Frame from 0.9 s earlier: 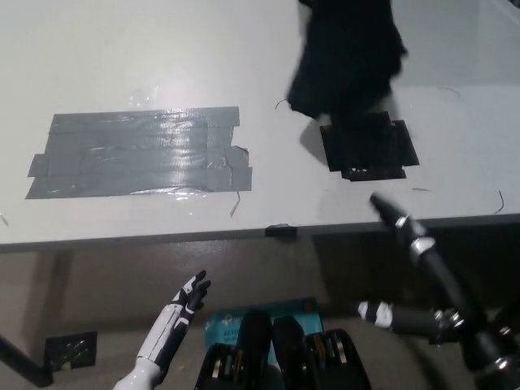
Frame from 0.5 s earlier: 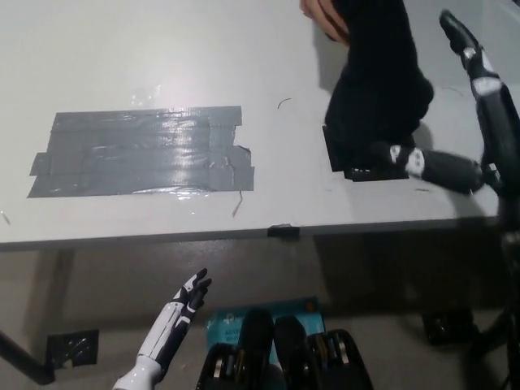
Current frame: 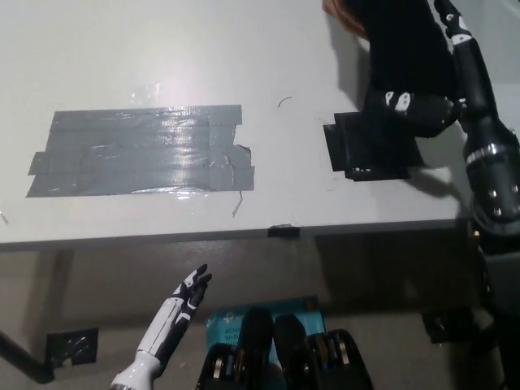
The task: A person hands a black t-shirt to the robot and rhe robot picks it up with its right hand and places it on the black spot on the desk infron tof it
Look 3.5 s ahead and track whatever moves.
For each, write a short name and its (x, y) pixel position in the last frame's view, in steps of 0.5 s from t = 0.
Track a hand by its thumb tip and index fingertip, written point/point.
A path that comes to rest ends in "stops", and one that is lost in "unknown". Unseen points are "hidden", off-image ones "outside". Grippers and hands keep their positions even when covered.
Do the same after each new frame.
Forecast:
black t-shirt: (405, 60) (396, 61) (387, 67) (378, 82) (365, 121) (359, 135) stops
right robot hand: (371, 98)/(435, 0) (374, 68)/(420, 2) (370, 64)/(408, 1) (360, 93)/(380, 16) (360, 142)/(357, 73) (363, 159)/(350, 99) (349, 115)/(334, 9) (390, 124)/(435, 0)
human hand: (368, 32)/(363, 37) (374, 37)/(365, 42) (355, 41)/(344, 44) outside outside outside outside outside

